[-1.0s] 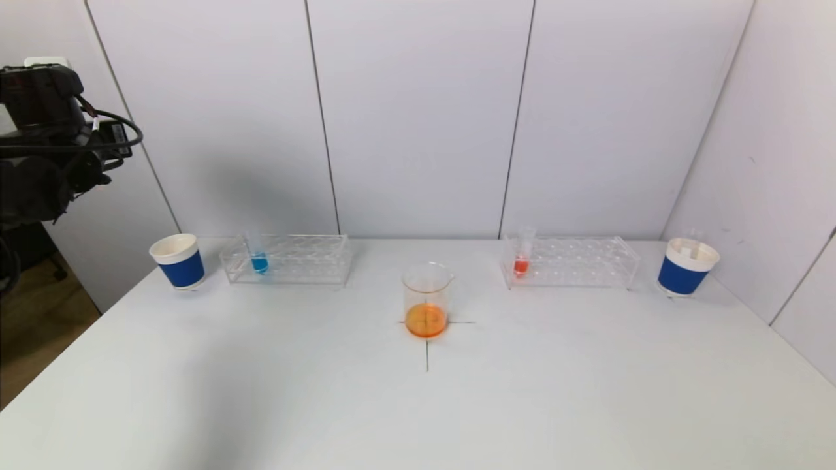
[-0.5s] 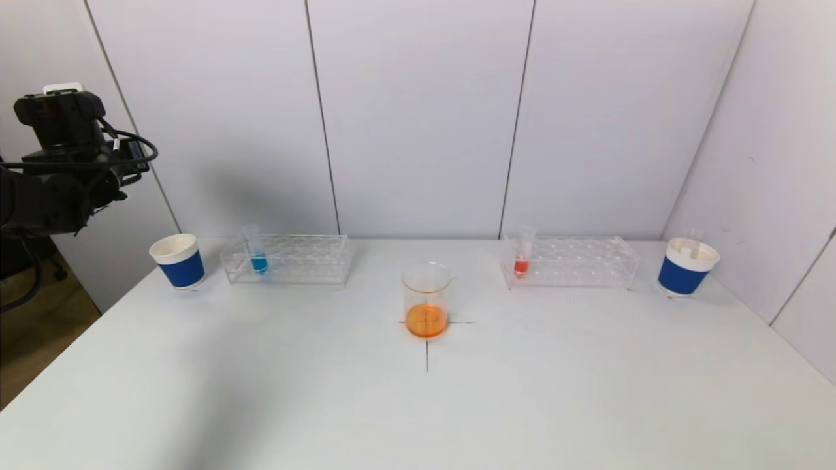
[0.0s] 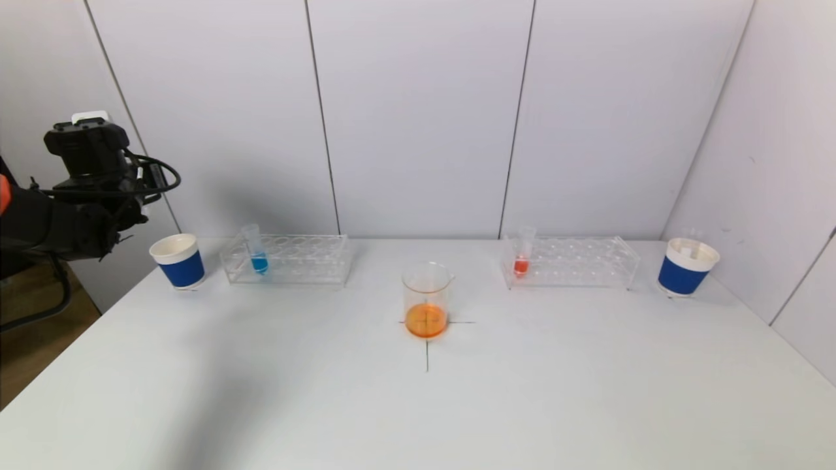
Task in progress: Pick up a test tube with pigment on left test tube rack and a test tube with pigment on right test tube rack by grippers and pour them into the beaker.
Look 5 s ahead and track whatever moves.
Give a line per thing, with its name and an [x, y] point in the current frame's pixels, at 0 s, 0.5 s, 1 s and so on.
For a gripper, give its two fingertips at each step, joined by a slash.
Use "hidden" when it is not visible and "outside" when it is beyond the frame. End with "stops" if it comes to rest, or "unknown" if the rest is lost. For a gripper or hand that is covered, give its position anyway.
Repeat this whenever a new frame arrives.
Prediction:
robot's left gripper: [119, 168]/[133, 165] [133, 189]/[147, 185] [144, 203]/[157, 200] [151, 215]/[164, 212] [154, 222]/[167, 219] [155, 224]/[167, 221] [150, 224]/[171, 219] [133, 227]/[187, 215] [127, 213]/[186, 201] [140, 166]/[206, 157] [121, 144]/[205, 136]

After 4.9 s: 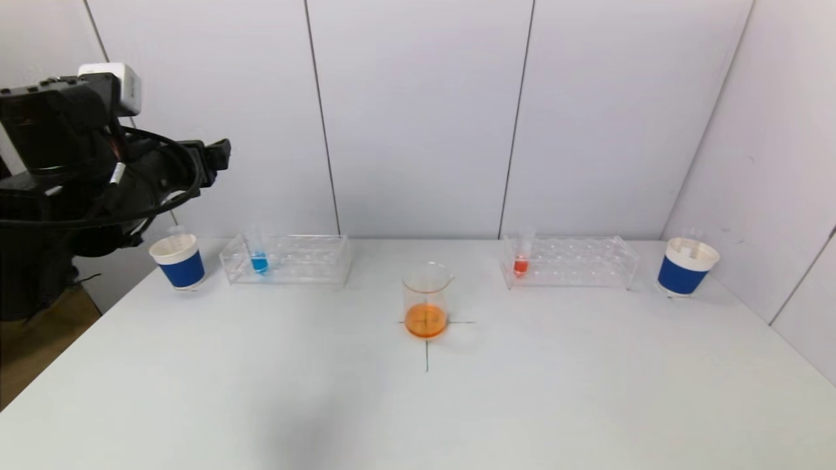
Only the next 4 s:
robot's left gripper: [135, 143]/[214, 135] [48, 180]/[153, 173] outside outside outside outside outside outside outside

